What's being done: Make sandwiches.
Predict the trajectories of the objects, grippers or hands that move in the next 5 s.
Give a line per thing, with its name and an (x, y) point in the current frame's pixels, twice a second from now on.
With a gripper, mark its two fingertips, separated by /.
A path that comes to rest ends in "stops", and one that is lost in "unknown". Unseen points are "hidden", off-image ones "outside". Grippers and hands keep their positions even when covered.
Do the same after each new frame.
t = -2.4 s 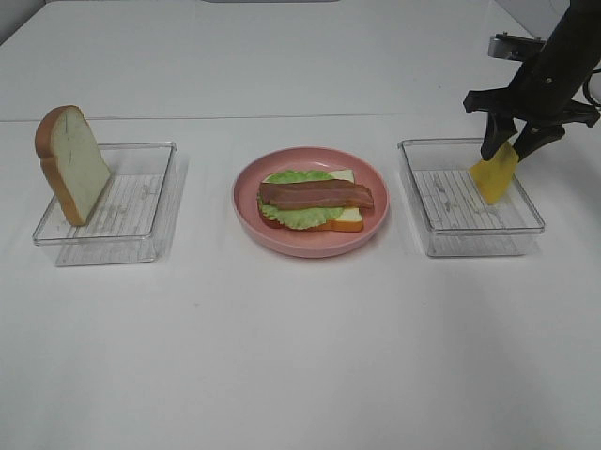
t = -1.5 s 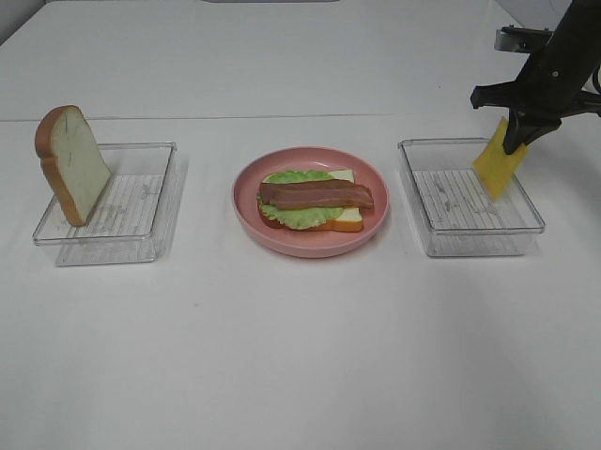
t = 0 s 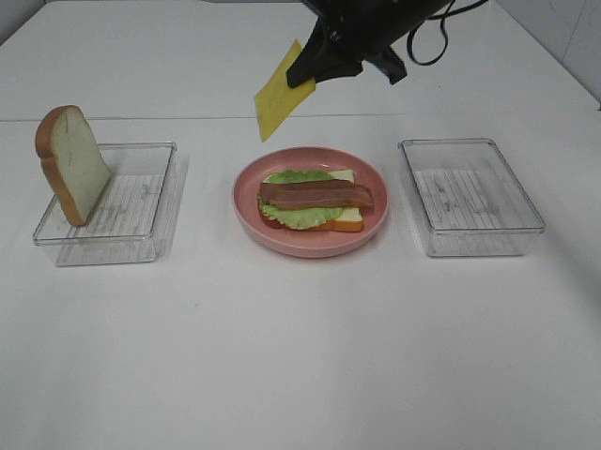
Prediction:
yellow cheese slice: (284, 91) (281, 148) (296, 177) (310, 188) stops
right gripper: (289, 85)/(293, 82) (284, 143)/(288, 139) (303, 170)/(307, 167) (311, 152)/(352, 156) (399, 111)/(476, 113) outside outside outside outside outside outside

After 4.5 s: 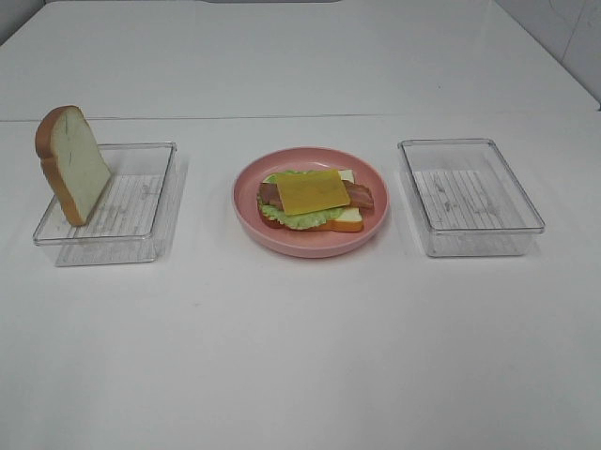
white bread slice: (72, 165) (72, 165) (72, 165) (72, 165) (72, 165) (72, 165) (71, 165) (70, 163) (153, 122) (249, 75) (302, 109)
left gripper: outside outside outside outside (76, 101)/(0, 104) (86, 133)/(16, 134) (74, 152)/(46, 149) (71, 153)/(51, 150) (150, 112)/(130, 114) (241, 64)/(222, 72) (295, 97)/(277, 107)

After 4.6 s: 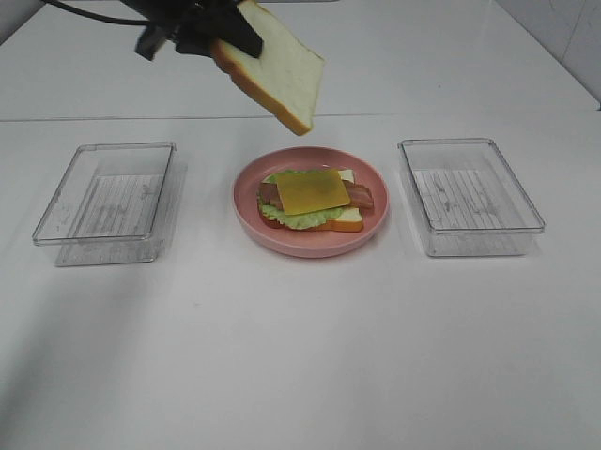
white bread slice: (269, 66) (310, 120) (329, 154) (329, 172) (322, 177) (316, 183) stops
left gripper: (259, 54)/(240, 64) (304, 108)/(286, 117) (324, 143)/(306, 152) (323, 161)/(305, 169) (297, 136)/(253, 144) (271, 111)/(201, 118) (159, 68)/(81, 73) (71, 78)/(11, 83) outside outside outside

